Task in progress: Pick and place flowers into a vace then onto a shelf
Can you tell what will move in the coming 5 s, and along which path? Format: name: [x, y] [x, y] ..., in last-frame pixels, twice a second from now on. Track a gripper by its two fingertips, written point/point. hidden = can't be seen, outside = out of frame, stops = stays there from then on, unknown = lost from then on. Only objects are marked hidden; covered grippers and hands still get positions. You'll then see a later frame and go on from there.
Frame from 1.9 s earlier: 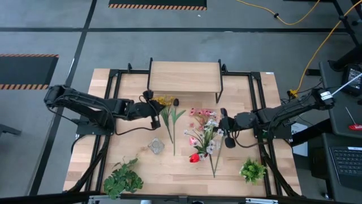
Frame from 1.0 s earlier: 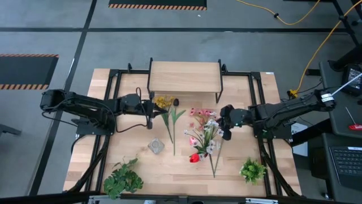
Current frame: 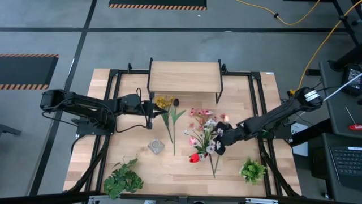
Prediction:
pink flower sprig: [206, 131] [206, 131] [206, 131] [206, 131] [204, 132] [200, 132] [199, 130] [200, 121] [202, 107] [199, 95] [189, 90]
robot's right gripper: [212, 142]/[213, 141] [212, 143]/[214, 140] [209, 145]/[212, 141] [207, 146]/[210, 142] [207, 145]/[210, 142] [208, 142]/[208, 142] [207, 140]/[207, 140] [212, 131]/[212, 131] [214, 120]/[214, 120] [209, 108]/[209, 108] [198, 102]/[198, 102]

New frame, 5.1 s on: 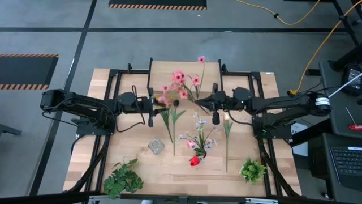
pink flower sprig: [187, 88] [184, 91] [170, 93] [168, 93] [168, 93] [167, 93] [164, 93] [159, 91] [153, 91] [149, 96] [148, 105]
robot's left gripper: [169, 106]/[169, 109] [170, 99]/[170, 107] [172, 98]/[172, 106] [172, 97]/[173, 105] [179, 100]/[179, 106] [178, 101]/[178, 104] [178, 103]/[178, 103] [171, 103]/[171, 103] [163, 103]/[163, 103] [163, 107]/[163, 107] [161, 116]/[161, 116]
robot's right gripper: [196, 102]/[196, 102] [188, 103]/[188, 103] [176, 101]/[176, 101] [175, 103]/[175, 103] [175, 103]/[175, 103] [175, 103]/[175, 103] [175, 103]/[175, 103] [175, 104]/[175, 103] [179, 106]/[178, 104] [186, 107]/[186, 107] [186, 109]/[185, 107]

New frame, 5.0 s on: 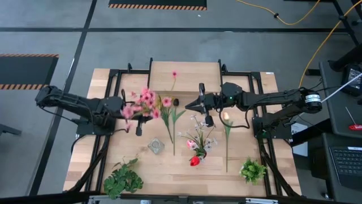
pink flower sprig: [148, 105] [144, 112] [143, 122] [145, 128] [147, 127] [152, 134] [158, 134] [165, 135] [169, 135] stops
robot's left gripper: [161, 116]/[161, 116] [155, 121]/[155, 121] [155, 138]/[155, 139] [152, 136]/[152, 136] [152, 137]/[152, 137] [156, 139]/[156, 139] [156, 139]/[156, 139] [156, 139]/[158, 143] [148, 136]/[150, 142] [141, 124]/[141, 124] [141, 122]/[141, 122]
robot's right gripper: [186, 109]/[185, 107] [186, 109]/[185, 107] [186, 108]/[185, 107] [186, 109]/[186, 108] [186, 109]/[186, 108] [186, 111]/[186, 110] [186, 111]/[186, 110] [186, 111]/[186, 110] [187, 111]/[187, 110] [197, 105]/[197, 105] [205, 111]/[205, 111]

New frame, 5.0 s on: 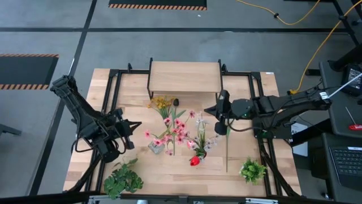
pink flower sprig: [170, 134] [170, 134] [170, 134] [170, 134] [170, 134] [170, 134] [170, 134] [170, 134] [166, 130] [159, 125] [157, 126]
yellow flower sprig: [165, 112] [165, 112] [165, 112] [165, 112] [165, 112] [165, 112] [165, 112] [165, 112] [165, 111] [168, 108] [170, 102]
robot's left gripper: [141, 122]/[141, 122] [144, 112]/[144, 112] [153, 104]/[153, 105] [160, 104]/[160, 104] [161, 111]/[164, 113] [159, 109]/[165, 112] [162, 113]/[167, 116] [160, 118]/[166, 120] [162, 119]/[163, 119] [165, 114]/[165, 114] [166, 115]/[166, 115]

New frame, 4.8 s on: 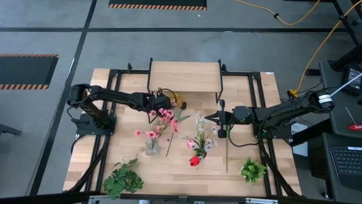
yellow flower sprig: [170, 105] [169, 97] [168, 88] [156, 80] [138, 72] [137, 83] [135, 101] [138, 122] [146, 134] [151, 138] [155, 137]
robot's left gripper: [166, 112]/[166, 112] [169, 114]/[169, 114] [165, 101]/[165, 101] [149, 83]/[149, 83] [133, 78]/[133, 79] [140, 96]/[140, 96] [138, 110]/[138, 111] [138, 127]/[138, 127] [145, 141]/[145, 142] [149, 142]/[149, 142] [154, 141]/[154, 141]

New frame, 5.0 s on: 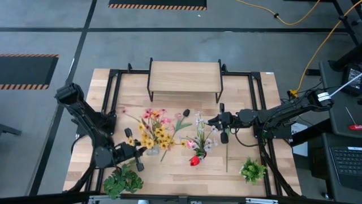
yellow flower sprig: [155, 137] [156, 136] [156, 138] [153, 144] [151, 148] stops
robot's left gripper: [154, 141]/[154, 141] [154, 140]/[154, 141] [153, 140]/[155, 144] [145, 144]/[148, 152] [144, 143]/[147, 151] [147, 146]/[149, 155] [152, 144]/[153, 152] [145, 142]/[144, 150] [138, 132]/[139, 139] [137, 120]/[137, 123] [129, 91]/[129, 91]

